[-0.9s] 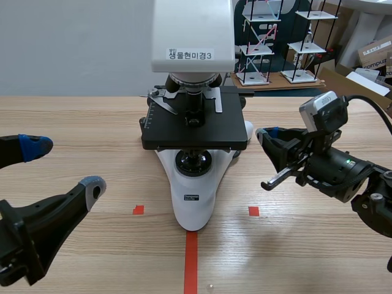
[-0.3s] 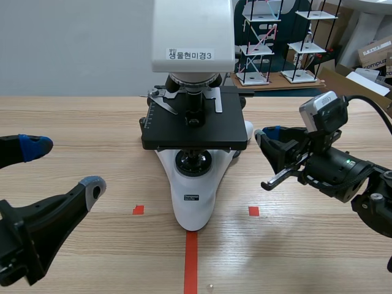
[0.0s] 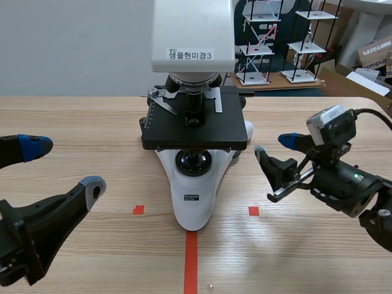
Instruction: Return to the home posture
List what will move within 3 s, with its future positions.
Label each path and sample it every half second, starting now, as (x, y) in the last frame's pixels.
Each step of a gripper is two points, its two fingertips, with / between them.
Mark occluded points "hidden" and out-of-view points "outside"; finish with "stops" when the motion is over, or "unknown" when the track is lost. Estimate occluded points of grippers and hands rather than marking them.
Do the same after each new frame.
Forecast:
right gripper: (257, 149)/(281, 139) (287, 179)/(334, 154) (306, 191)/(366, 154) (310, 191)/(375, 150) stops

